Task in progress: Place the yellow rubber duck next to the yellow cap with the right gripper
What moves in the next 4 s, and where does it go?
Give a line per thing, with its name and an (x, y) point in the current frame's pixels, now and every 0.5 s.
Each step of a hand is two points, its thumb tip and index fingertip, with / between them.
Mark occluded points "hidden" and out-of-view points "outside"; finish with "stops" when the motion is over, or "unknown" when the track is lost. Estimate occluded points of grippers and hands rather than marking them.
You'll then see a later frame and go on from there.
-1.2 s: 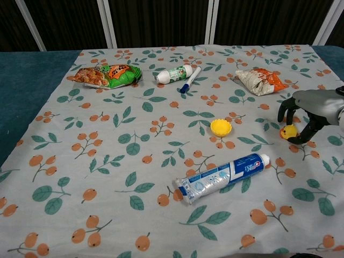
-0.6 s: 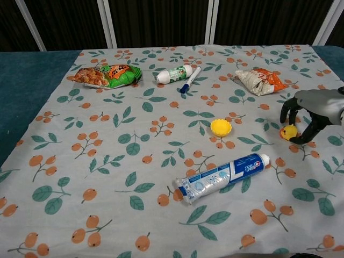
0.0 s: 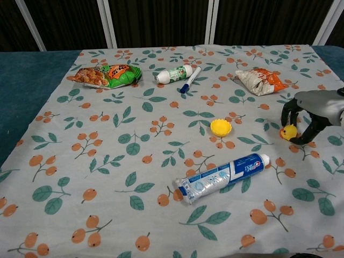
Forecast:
yellow rubber duck: (289, 132) (287, 131) (274, 121) (250, 114) (234, 119) (229, 121) (227, 124) (223, 126) (222, 127)
right robot hand: (290, 140)/(283, 126) (286, 138)/(281, 126) (274, 128)/(268, 117) (250, 122)/(244, 110) (235, 126)/(229, 115) (230, 128)/(224, 117) (225, 129)/(221, 119) (226, 136)/(213, 110) (262, 111)/(245, 72)

